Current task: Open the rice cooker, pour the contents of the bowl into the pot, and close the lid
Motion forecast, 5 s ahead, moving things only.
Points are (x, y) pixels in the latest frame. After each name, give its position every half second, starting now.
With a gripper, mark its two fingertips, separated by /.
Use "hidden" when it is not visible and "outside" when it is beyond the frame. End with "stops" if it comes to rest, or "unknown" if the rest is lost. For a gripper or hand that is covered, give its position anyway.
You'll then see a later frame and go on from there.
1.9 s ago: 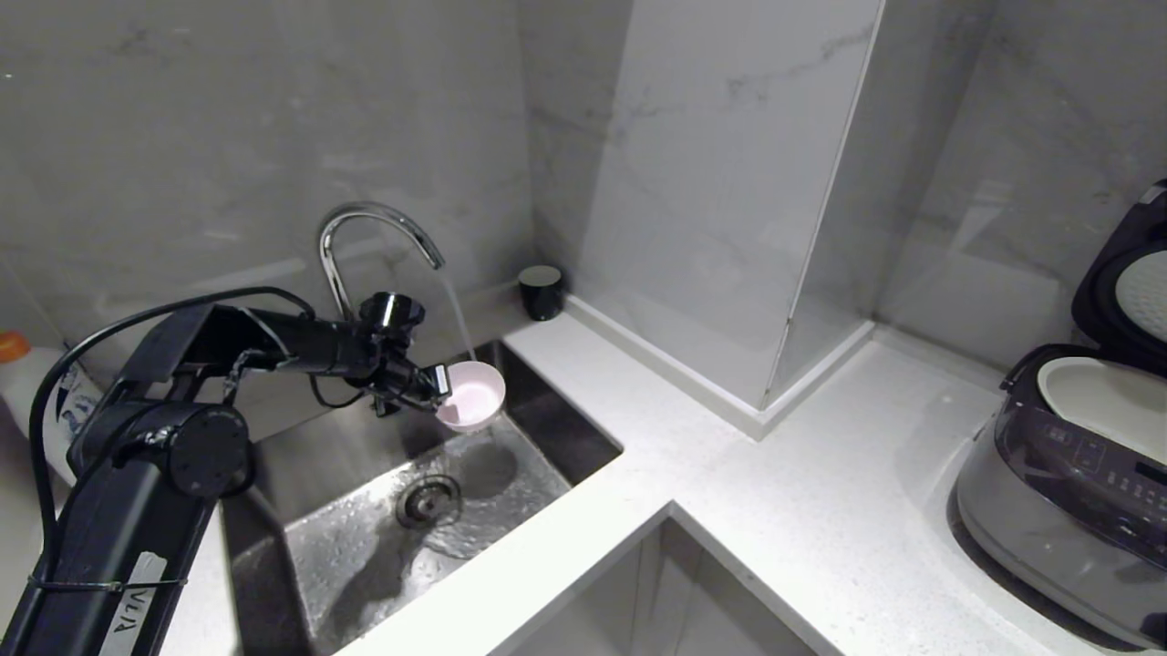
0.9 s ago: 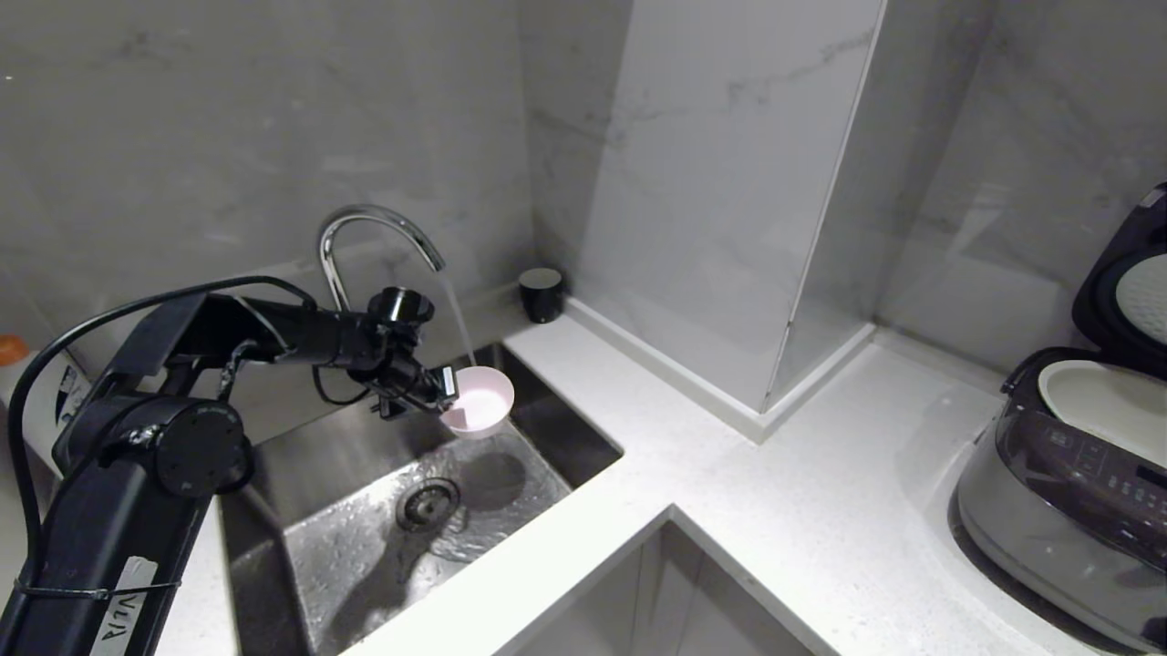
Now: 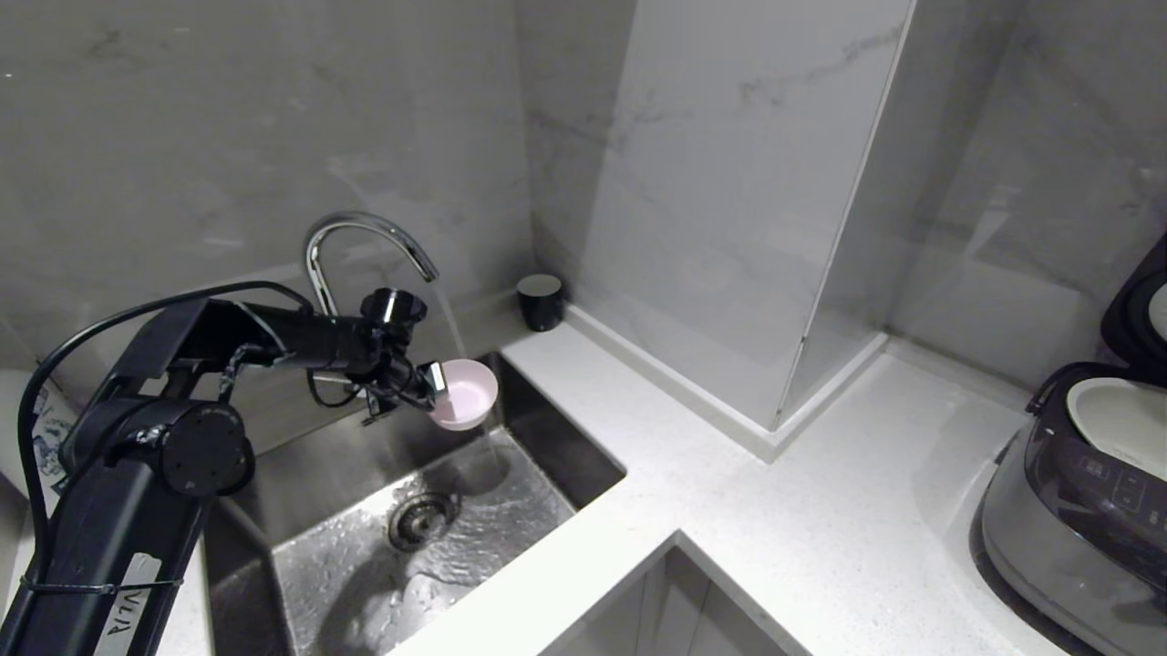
pink bowl: (461, 394) (463, 394) (465, 394) (459, 399) (458, 400) (458, 399) (459, 399) (460, 402) (463, 411) (470, 423) (508, 433)
robot's left gripper: (426, 405)/(428, 404) (426, 403)/(428, 402) (429, 403)/(431, 402) (422, 411)/(424, 410) (424, 408)/(425, 408) (424, 409)/(425, 408) (423, 410)/(425, 409) (423, 409)/(425, 409) (421, 422)/(423, 421) (429, 437)/(431, 436) (467, 434)/(469, 433)

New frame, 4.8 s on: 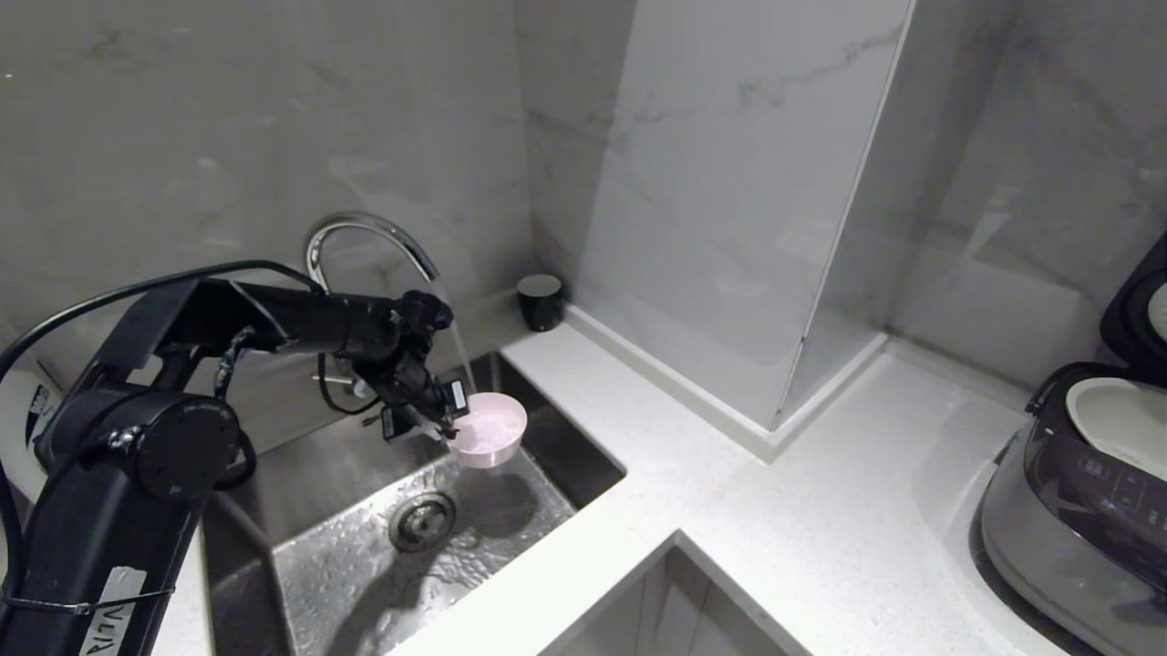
pink bowl: (485, 430) (542, 437) (597, 448) (630, 464) (637, 476) (641, 484) stops
robot's left gripper: (448, 439)/(450, 438) (499, 431)/(501, 430) (558, 450)/(561, 450) (591, 464)/(593, 463) (594, 475)/(596, 474) (599, 484)/(602, 484) (590, 489)/(610, 487) (575, 486)/(629, 478) (552, 467)/(618, 452) (438, 431)/(512, 403) (318, 435)/(373, 402)

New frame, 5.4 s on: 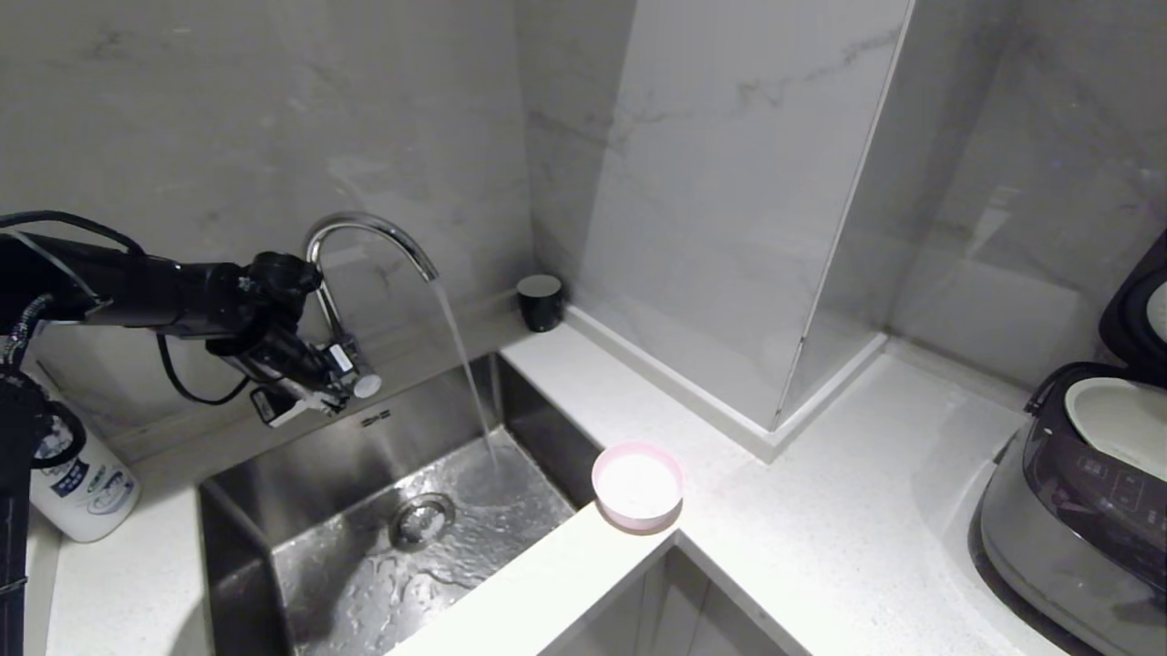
robot's left gripper: (332, 410)/(334, 408) (316, 401)/(319, 400) (320, 386)/(322, 385) (318, 385)/(320, 383) (311, 379)/(313, 378) (318, 381)/(320, 380) (371, 414)/(373, 412) (388, 417)/(390, 416) (397, 427)/(400, 427) (108, 402)/(113, 402) outside

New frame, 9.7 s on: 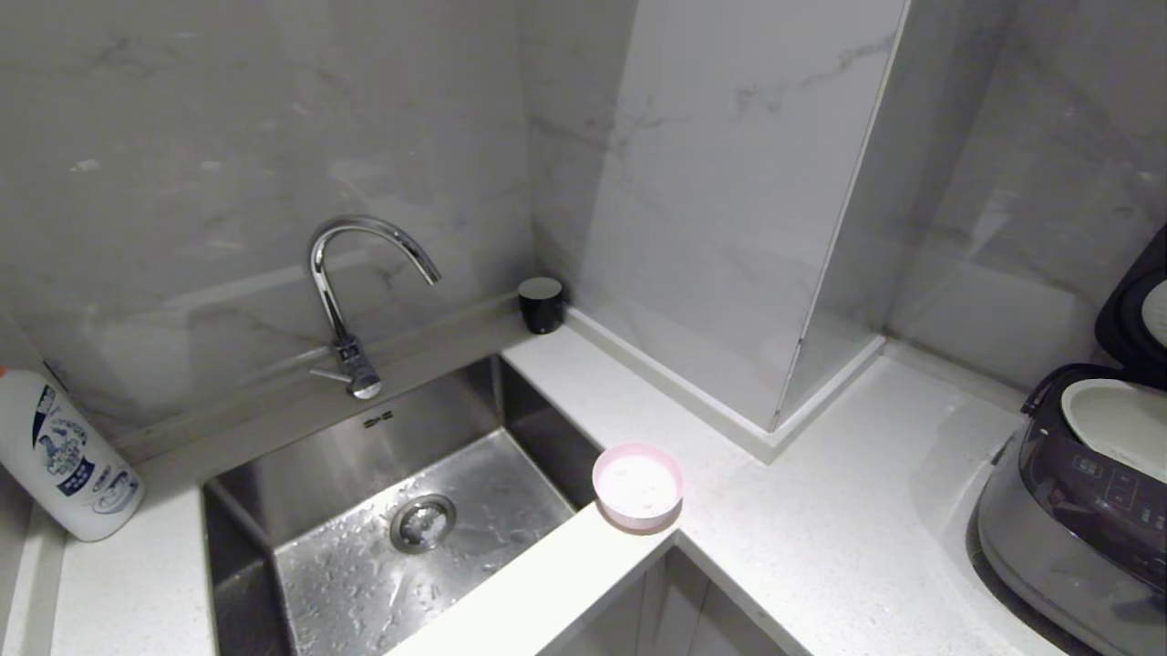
pink bowl: (638, 487) (638, 478) (631, 452) (507, 467) (346, 507) (124, 597) (29, 643) hidden hidden hidden hidden
chrome faucet handle: (352, 383) (354, 376) (365, 361) (196, 414) (95, 446) hidden hidden hidden hidden hidden hidden

